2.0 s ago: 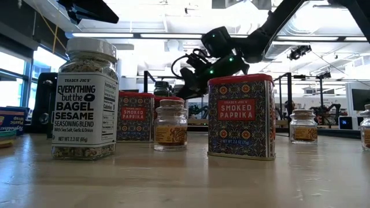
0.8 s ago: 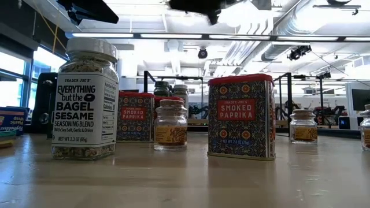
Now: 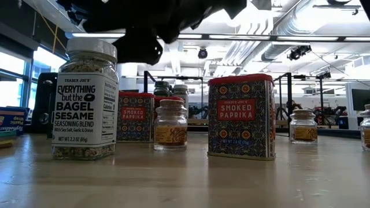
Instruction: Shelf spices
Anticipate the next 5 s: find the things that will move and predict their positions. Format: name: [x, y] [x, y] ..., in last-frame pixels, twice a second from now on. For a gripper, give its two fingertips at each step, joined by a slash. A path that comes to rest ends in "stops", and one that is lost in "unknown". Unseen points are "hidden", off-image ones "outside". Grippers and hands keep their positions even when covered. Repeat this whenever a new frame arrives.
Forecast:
white-lidded bagel seasoning jar: [86, 99] [86, 99] [96, 84] [146, 39] [182, 90] [181, 99] [181, 101] [181, 101] [181, 101] [181, 101] [178, 101]
robot's right gripper: [85, 26]/[93, 58] [59, 26]/[76, 63] [65, 44]/[79, 62] outside/[147, 6] [172, 70]/[173, 71] [174, 80]/[173, 79] [173, 86]/[173, 84] [170, 81]/[171, 79] [174, 70]/[176, 67] [192, 91]/[194, 91] [187, 107]/[187, 107]

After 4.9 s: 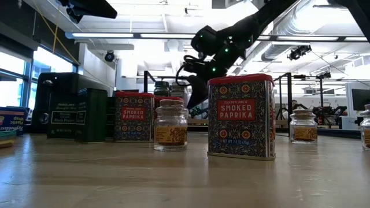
robot's left gripper: [117, 15]/[117, 15] [117, 15]/[117, 15] [117, 15]/[117, 15] [118, 15]/[118, 15] [118, 15]/[118, 15] [118, 15]/[118, 15] [118, 15]/[118, 15] [118, 15]/[118, 15] [118, 15]/[118, 15] [116, 19]/[116, 19] [109, 28]/[109, 28]
robot's right gripper: [187, 108]/[188, 108] [187, 104]/[187, 104] [182, 65]/[182, 65] [173, 73]/[173, 73] [176, 80]/[176, 80] [180, 82]/[180, 82] [173, 70]/[173, 70] [170, 92]/[170, 92] [166, 86]/[166, 86] [165, 60]/[165, 60] [160, 72]/[160, 73]

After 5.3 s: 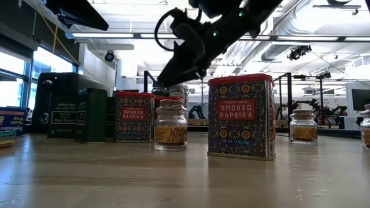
smoked paprika tin: [169, 117] [170, 117] [170, 117] [183, 98] [192, 103] [201, 107] stops
robot's right gripper: [158, 81]/[163, 85] [161, 102]/[170, 105] [164, 106]/[170, 108] [188, 77]/[192, 80] [205, 84]/[207, 84] [199, 98]/[201, 97] [198, 99]/[201, 98] [206, 82]/[209, 83] [211, 112]/[214, 112] [210, 109]/[212, 109] [215, 101]/[217, 100]

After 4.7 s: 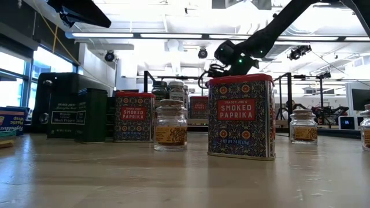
smoked paprika tin: [241, 117] [241, 117] [241, 117] [241, 117] [241, 117] [240, 117] [220, 101] [208, 101] [206, 106] [205, 106] [203, 106]
robot's right gripper: [208, 107]/[211, 107] [215, 84]/[217, 83] outside [233, 23]/[234, 47] [219, 61]/[229, 74] [222, 100]/[230, 104] [218, 81]/[219, 77] [201, 92]/[202, 92] [200, 95]/[202, 93] [216, 88]/[218, 89] [213, 111]/[216, 111]

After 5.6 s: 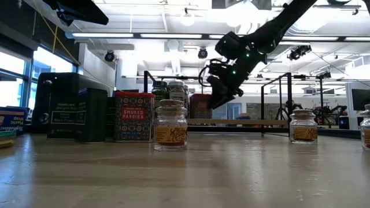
robot's left gripper: [109, 22]/[109, 21] [109, 21]/[109, 21] [109, 21]/[109, 21] [110, 20]/[110, 20] [110, 20]/[110, 20] [110, 20]/[110, 20] [122, 44]/[122, 44] [132, 80]/[132, 80] [139, 93]/[139, 93] [147, 95]/[147, 95] [145, 97]/[145, 97]
robot's right gripper: [207, 108]/[211, 108] [199, 108]/[203, 109] [209, 95]/[214, 95] [194, 89]/[199, 91] [198, 94]/[203, 95] [200, 90]/[204, 90] [195, 60]/[199, 62] [193, 52]/[197, 54] stops

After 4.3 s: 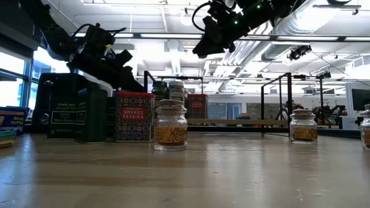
robot's left gripper: [145, 95]/[145, 95] [144, 98]/[144, 98] [146, 92]/[146, 92] [147, 73]/[147, 73] [149, 92]/[149, 92] [153, 93]/[153, 93] [154, 93]/[154, 93] [155, 94]/[155, 94] [155, 92]/[155, 92] [151, 98]/[151, 98] [155, 98]/[155, 98]

